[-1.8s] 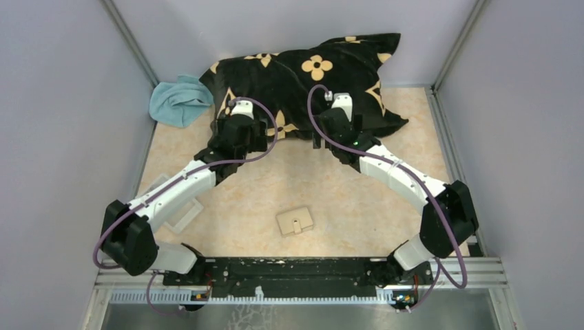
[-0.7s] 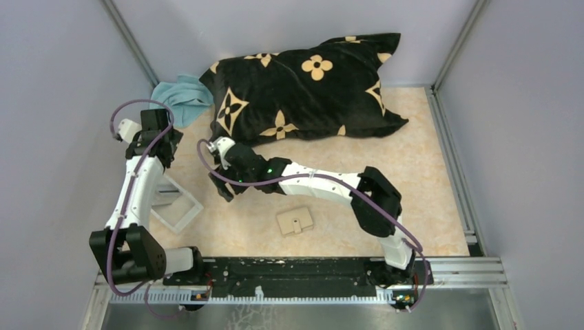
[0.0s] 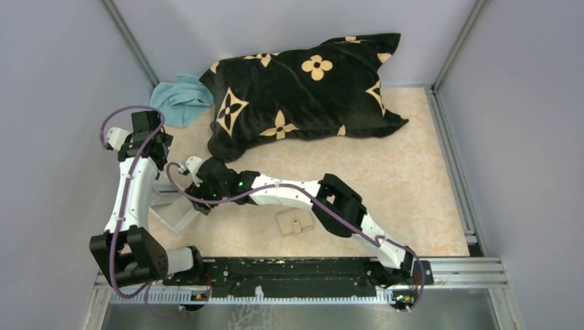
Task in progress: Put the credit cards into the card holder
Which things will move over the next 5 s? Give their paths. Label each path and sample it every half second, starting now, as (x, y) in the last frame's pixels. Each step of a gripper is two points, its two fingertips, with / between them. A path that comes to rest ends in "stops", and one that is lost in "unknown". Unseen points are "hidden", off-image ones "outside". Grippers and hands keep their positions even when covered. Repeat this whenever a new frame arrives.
white plastic tray: (172, 204) (171, 204) (176, 203) (182, 201) (224, 186) (247, 177) (251, 174) stops
silver credit card: (166, 193) (164, 193) (171, 191) (179, 190) (222, 175) (244, 166) (246, 163) (249, 164) stops
robot's left gripper: (153, 170)/(161, 145) (150, 172)/(157, 147) (150, 174)/(157, 148) (149, 177)/(156, 151) (157, 190)/(165, 165) (170, 193)/(178, 170) (195, 196)/(209, 176) (203, 200)/(217, 181) (211, 198)/(226, 179) (216, 201)/(232, 183) (217, 202)/(232, 184)
robot's right gripper: (195, 209)/(205, 194) (188, 206)/(196, 193) (191, 197)/(192, 194) (204, 193)/(205, 191) (249, 180)/(250, 179) (270, 176)/(271, 175) (272, 175)/(274, 175) (276, 181)/(288, 175) (284, 195)/(296, 189) (293, 215)/(305, 209) (291, 221)/(303, 215)

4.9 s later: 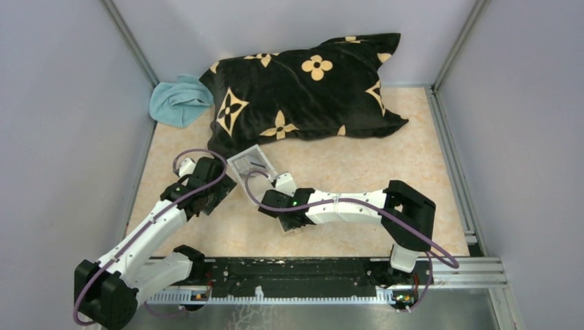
beige card holder: (295, 221) (295, 221) hidden hidden (297, 217) (300, 214) (314, 193) (321, 184) stops
robot's left gripper: (216, 202)/(232, 184) (217, 202)/(233, 184) (217, 203)/(233, 185) (217, 203)/(232, 184) (219, 202)/(235, 184) (225, 198)/(241, 182) (232, 195)/(249, 180) (236, 194)/(253, 180) (250, 181)/(269, 172) (286, 166)/(306, 164) (301, 167)/(317, 169)
robot's right gripper: (291, 220)/(303, 215) (293, 224)/(303, 219) (294, 225)/(303, 222) (297, 223)/(298, 223) (294, 212)/(294, 212) (295, 197)/(295, 197) (316, 170)/(317, 170) (323, 167)/(330, 164) (324, 171)/(338, 168) (325, 189)/(337, 193) (324, 184)/(334, 192)

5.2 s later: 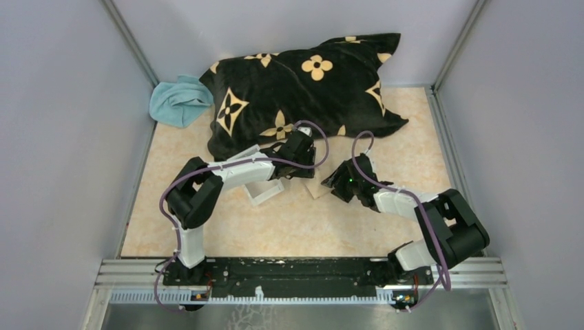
beige card holder: (320, 183) (320, 183) (322, 178) (336, 163) (346, 168) (333, 181) (324, 186) stops
robot's left gripper: (301, 171)/(314, 172) (300, 179)/(309, 180) (302, 180)/(310, 181) (305, 162)/(318, 163) (277, 146)/(291, 144) (253, 155)/(266, 150) (247, 157)/(260, 151) (223, 153)/(234, 144) (217, 175)/(222, 169) (223, 190)/(227, 185) (229, 191)/(233, 185)
robot's right gripper: (324, 182)/(333, 190) (324, 181)/(332, 189) (324, 182)/(325, 184) (338, 159)/(339, 159) (352, 158)/(353, 158) (330, 175)/(332, 174) (309, 182)/(321, 175) (284, 170)/(296, 163) (251, 157)/(262, 150) (246, 161)/(256, 155) (245, 166)/(255, 160)

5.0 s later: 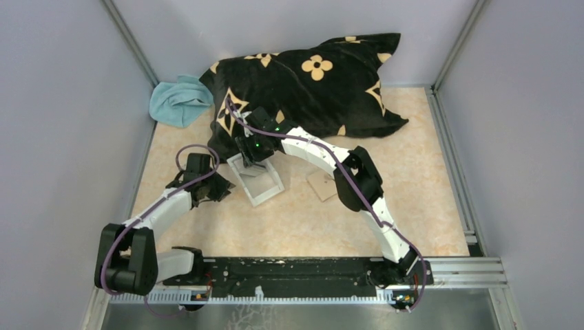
silver credit card: (251, 165) (251, 165) (251, 165) (252, 164) (252, 162) (253, 161) (260, 155) (276, 146) (276, 157) (275, 165) (271, 171)
robot's left gripper: (229, 191)/(233, 185) (235, 187)/(238, 182) (235, 189)/(239, 183) (236, 189)/(240, 183) (235, 187)/(239, 182) (226, 182)/(232, 175) (222, 170)/(229, 163) (242, 149)/(252, 147) (260, 156)/(263, 159) (266, 163)/(267, 166) (270, 167)/(270, 167)
robot's right gripper: (245, 166)/(255, 161) (244, 166)/(252, 162) (244, 164)/(250, 162) (242, 161)/(246, 160) (246, 155)/(247, 154) (259, 153)/(259, 153) (260, 140)/(261, 140) (281, 143)/(281, 143) (288, 153)/(288, 153) (282, 155)/(283, 155) (280, 160)/(280, 160)

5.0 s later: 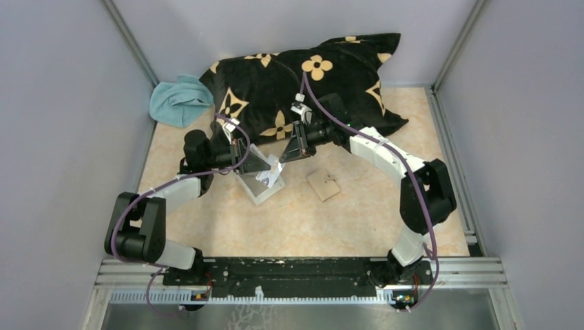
silver credit card: (271, 171) (272, 165) (285, 156) (288, 152) (306, 154) (317, 172) (325, 182) (331, 183) (338, 181) stops
robot's left gripper: (270, 167)/(270, 167) (272, 161)/(272, 161) (285, 151)/(285, 151) (283, 148)/(284, 147) (282, 160)/(289, 153) (297, 184)/(305, 182) (303, 194)/(309, 193) (310, 191)/(316, 189) (313, 188)/(318, 187) (311, 186)/(317, 184) (309, 181)/(314, 179)
robot's right gripper: (280, 160)/(280, 160) (281, 155)/(286, 156) (287, 158)/(293, 158) (290, 153)/(291, 153) (307, 155)/(307, 155) (320, 173)/(320, 173) (328, 182)/(328, 182) (334, 182)/(334, 182) (341, 178)/(342, 178) stops

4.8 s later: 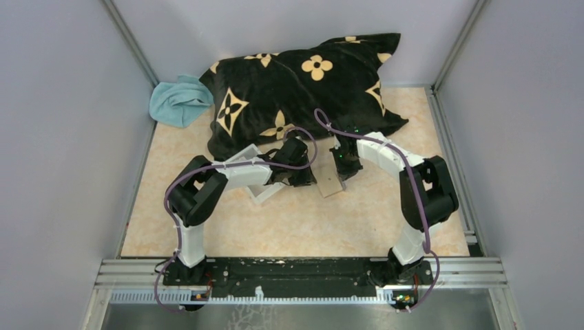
robot's right gripper: (344, 179)/(344, 179) (343, 179)/(343, 179) (341, 178)/(342, 178) (340, 176)/(340, 176) (341, 177)/(342, 177) (342, 177)/(343, 177) (342, 179)/(342, 179) (341, 179)/(342, 179) (340, 177)/(340, 177) (338, 176)/(338, 176) (330, 177)/(331, 177)

